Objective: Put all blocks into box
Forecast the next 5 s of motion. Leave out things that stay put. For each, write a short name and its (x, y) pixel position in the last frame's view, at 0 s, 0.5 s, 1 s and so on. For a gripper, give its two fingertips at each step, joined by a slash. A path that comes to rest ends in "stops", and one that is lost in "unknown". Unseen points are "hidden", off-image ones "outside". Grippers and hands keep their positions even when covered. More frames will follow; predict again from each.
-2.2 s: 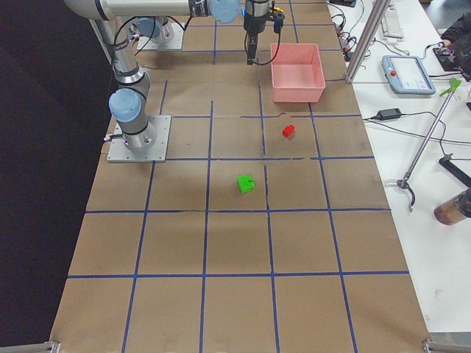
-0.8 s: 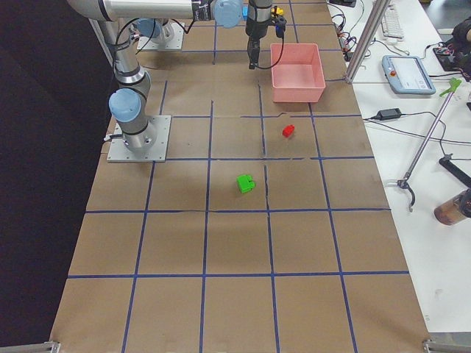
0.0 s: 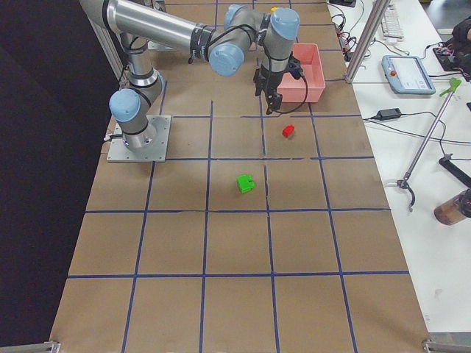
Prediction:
green block: (246, 183) (246, 183) (246, 183) (246, 183) (246, 183) (246, 183) (245, 183) (245, 183) (248, 177) (263, 159) (271, 137)
robot's left gripper: outside/(256, 1) outside outside outside outside outside (254, 2)/(241, 5) (255, 8)/(242, 11) (252, 12)/(239, 13) stops
robot's right gripper: (258, 95)/(268, 112) (259, 130)/(271, 149) (258, 153)/(268, 172) (251, 166)/(260, 185) (246, 169)/(255, 187) (244, 171)/(253, 189) (242, 173)/(250, 190) (242, 175)/(248, 189) (248, 174)/(254, 187) (265, 152)/(270, 166) (277, 115)/(280, 129)

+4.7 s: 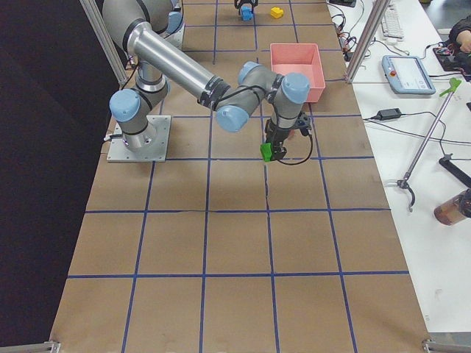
green block: (269, 152) (273, 127) (277, 103) (277, 102) (277, 102) (277, 102) (277, 102) (281, 95) (286, 84) (291, 73) (292, 77)
blue block: (247, 13) (250, 10) (254, 7) hidden hidden hidden hidden hidden hidden (300, 77) (300, 76)
robot's left gripper: (251, 14)/(240, 15) (251, 10)/(242, 11) (261, 9)/(252, 10) (280, 8)/(270, 10) (297, 19)/(286, 23) (306, 46)/(295, 49) (302, 61)/(290, 65) (301, 60)/(286, 67) (297, 34)/(284, 40) (290, 8)/(281, 14) outside/(277, 1)
robot's right gripper: (270, 139)/(275, 153) (279, 103)/(281, 117) (278, 97)/(280, 110) (278, 97)/(279, 110) (278, 97)/(279, 110) (278, 97)/(279, 110) (278, 97)/(279, 110) (278, 97)/(279, 110) (280, 93)/(281, 106) (291, 71)/(291, 82) (300, 56)/(300, 66)

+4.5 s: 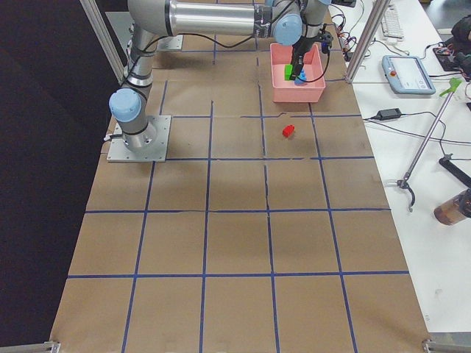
green block: (291, 72) (292, 77) (293, 82) (294, 87) (294, 87) (294, 88) hidden hidden hidden hidden hidden
yellow block: hidden hidden hidden (277, 12) (277, 12) (277, 12) (277, 11) (277, 10) (284, 7) (289, 15) (294, 30)
robot's left gripper: (290, 7)/(281, 13) outside/(276, 0) outside/(274, 2) (284, 3)/(274, 9) (282, 7)/(272, 12) (281, 9)/(272, 14) (281, 11)/(272, 15) (279, 11)/(272, 14) (285, 4)/(278, 8) (293, 14)/(285, 19) (297, 33)/(289, 39)
robot's right gripper: (291, 69)/(292, 80) (300, 56)/(300, 66) (299, 64)/(299, 74) (299, 61)/(299, 74) (301, 54)/(301, 68) (305, 64)/(307, 80) (294, 87)/(301, 104) (289, 103)/(301, 118) (289, 114)/(303, 126) (287, 121)/(300, 132) (283, 124)/(294, 134)

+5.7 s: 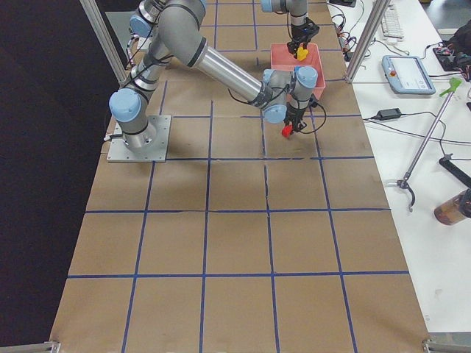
red block: (287, 130) (295, 118) (303, 106) (303, 96) (299, 88) (295, 80) (302, 83) stops
yellow block: (302, 54) hidden hidden hidden hidden hidden hidden (304, 63) stops
robot's left gripper: (304, 52)/(296, 57) (305, 50)/(292, 60) (301, 25)/(290, 35) (282, 2)/(277, 12) outside/(258, 3) outside outside outside outside outside outside
robot's right gripper: (287, 129)/(292, 133) (294, 121)/(299, 126) (306, 103)/(310, 108) (306, 77)/(309, 82) (302, 68)/(303, 73) (297, 71)/(299, 80) (298, 65)/(301, 78) (297, 58)/(298, 71) (274, 54)/(272, 68) (253, 48)/(248, 62) (255, 44)/(251, 58)

